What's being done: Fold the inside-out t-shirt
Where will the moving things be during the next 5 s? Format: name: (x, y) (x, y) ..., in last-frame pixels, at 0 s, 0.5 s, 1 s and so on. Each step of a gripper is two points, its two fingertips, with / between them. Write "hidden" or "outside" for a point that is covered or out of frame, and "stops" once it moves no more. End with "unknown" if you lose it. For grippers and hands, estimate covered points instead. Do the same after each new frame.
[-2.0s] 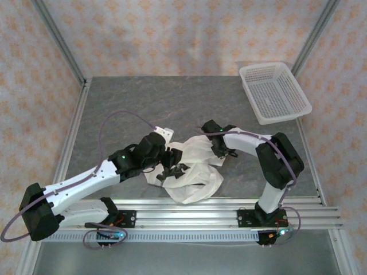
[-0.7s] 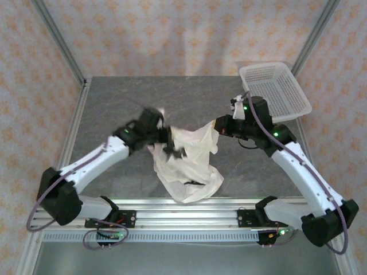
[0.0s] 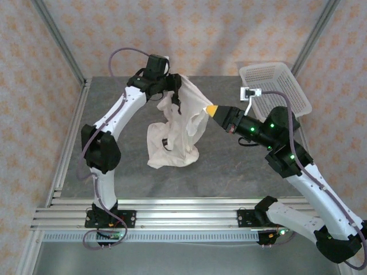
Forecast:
white t-shirt: (178, 127) (195, 131) (204, 130) (218, 128) (229, 131) (229, 152) (230, 156) (231, 156) (230, 155) (223, 156) (215, 157)
robot's left gripper: (167, 81)/(177, 80) (169, 136)/(180, 138) (186, 160)/(204, 167) (180, 156)/(181, 156) (131, 132)/(137, 132) (144, 141)/(145, 141) (144, 143)/(153, 140) (150, 165)/(160, 162) (153, 147)/(153, 147) (114, 103)/(114, 103) (132, 110)/(132, 110)
robot's right gripper: (208, 108)/(208, 108) (230, 83)/(230, 83) (241, 80)/(241, 80) (281, 74)/(281, 74) (300, 75)/(300, 75) (271, 111)/(271, 111) (265, 109)/(265, 109) (241, 108)/(241, 108) (237, 110)/(237, 110) (289, 79)/(289, 79) (277, 71)/(277, 71)

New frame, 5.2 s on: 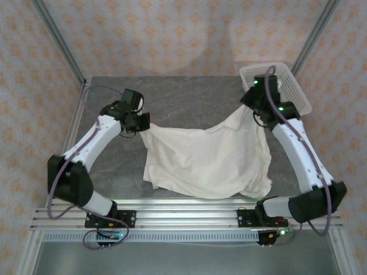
white t-shirt: (212, 157) (212, 158) (212, 158) (212, 158) (211, 156) (206, 147) (202, 137) (203, 130) (205, 124) (206, 125) (197, 140)
robot's left gripper: (145, 125)/(145, 125) (138, 124)/(145, 121) (139, 139)/(145, 136) (136, 133)/(143, 129) (140, 140)/(143, 132) (144, 135)/(144, 131) (131, 109)/(131, 109) (100, 103)/(100, 103) (104, 103)/(104, 103) (38, 94)/(38, 94) (11, 111)/(11, 111)
robot's right gripper: (253, 96)/(253, 96) (253, 103)/(253, 103) (251, 101)/(251, 101) (249, 102)/(249, 102) (248, 104)/(248, 104) (247, 104)/(247, 104) (257, 91)/(257, 91) (307, 70)/(307, 70) (296, 68)/(296, 68) (345, 55)/(345, 55) (362, 59)/(362, 59)

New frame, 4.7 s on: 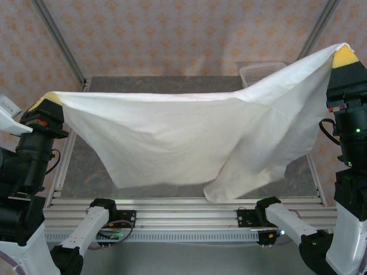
white t-shirt: (204, 132) (192, 146) (192, 133) (194, 134) (198, 147) (198, 147) (192, 143) (182, 137) stops
robot's left gripper: (49, 93)/(49, 93) (2, 120)/(2, 120) (62, 66)/(62, 66) (108, 67)/(119, 61) (124, 85)/(129, 82) (151, 139)/(151, 139) (144, 128)/(144, 128) (133, 115)/(133, 115) (115, 114)/(116, 113) (117, 139)/(120, 137) (115, 140)/(118, 138)
robot's right gripper: (339, 46)/(339, 46) outside (289, 19)/(289, 19) (219, 35)/(226, 48) (227, 48)/(241, 59) (251, 141)/(251, 141) (240, 146)/(240, 146) (207, 141)/(207, 141) (246, 141)/(249, 145) (235, 155)/(238, 158) (246, 162)/(246, 162)

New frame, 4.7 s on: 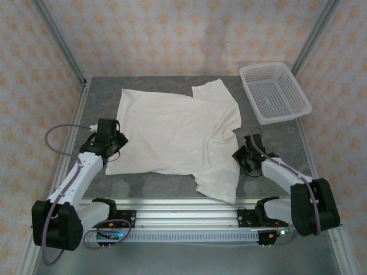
white t-shirt: (180, 136) (181, 137) (183, 137) (185, 138) (188, 139) (188, 139) (191, 140) stops
robot's left gripper: (117, 141)/(120, 138) (116, 142)/(119, 140) (111, 145)/(116, 140) (106, 155)/(116, 146) (103, 163)/(113, 152) (105, 163)/(115, 153) (105, 174)/(115, 164) (119, 187)/(125, 180) (120, 184)/(123, 180) (119, 183)/(123, 178) (120, 182)/(124, 177)
robot's right gripper: (238, 157)/(238, 157) (246, 169)/(250, 174) (244, 167)/(250, 175) (246, 169)/(246, 169) (251, 163)/(257, 170) (245, 170)/(250, 176) (258, 163)/(258, 163) (256, 162)/(256, 162) stops

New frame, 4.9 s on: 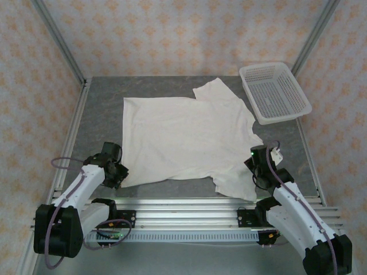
white t-shirt: (193, 140) (192, 140) (192, 140) (192, 140) (192, 141) (192, 141) (192, 141) (191, 141) (191, 140) (192, 137) (192, 129)
robot's left gripper: (120, 182)/(124, 178) (121, 182)/(123, 179) (117, 176)/(117, 176) (114, 180)/(118, 175) (116, 191)/(120, 186) (118, 189)/(122, 184) (118, 189)/(121, 184) (118, 188)/(119, 186) (118, 179)/(118, 179) (114, 174)/(114, 174) (115, 137)/(115, 137)
robot's right gripper: (255, 162)/(255, 162) (255, 162)/(255, 162) (257, 162)/(257, 162) (257, 162)/(257, 162) (255, 161)/(255, 161) (255, 161)/(255, 161) (255, 161)/(255, 161) (255, 161)/(255, 161) (255, 162)/(255, 162) (259, 168)/(259, 168) (258, 137)/(258, 137)

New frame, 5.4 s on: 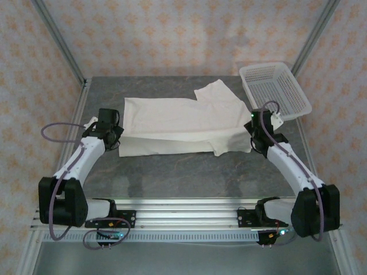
robot's left gripper: (113, 135)/(113, 135) (117, 136)/(118, 135) (108, 125)/(112, 120) (136, 135)/(143, 133) (136, 139)/(144, 137) (136, 140)/(145, 138) (137, 145)/(145, 143) (139, 144)/(147, 140) (137, 142)/(147, 139) (144, 141)/(144, 141) (136, 137)/(136, 137)
robot's right gripper: (257, 125)/(257, 125) (248, 123)/(249, 123) (252, 124)/(257, 129) (244, 147)/(252, 153) (247, 150)/(248, 151) (237, 114)/(237, 114) (230, 101)/(235, 106) (218, 125)/(224, 131) (215, 115)/(215, 115) (228, 119)/(228, 119) (240, 136)/(240, 136)

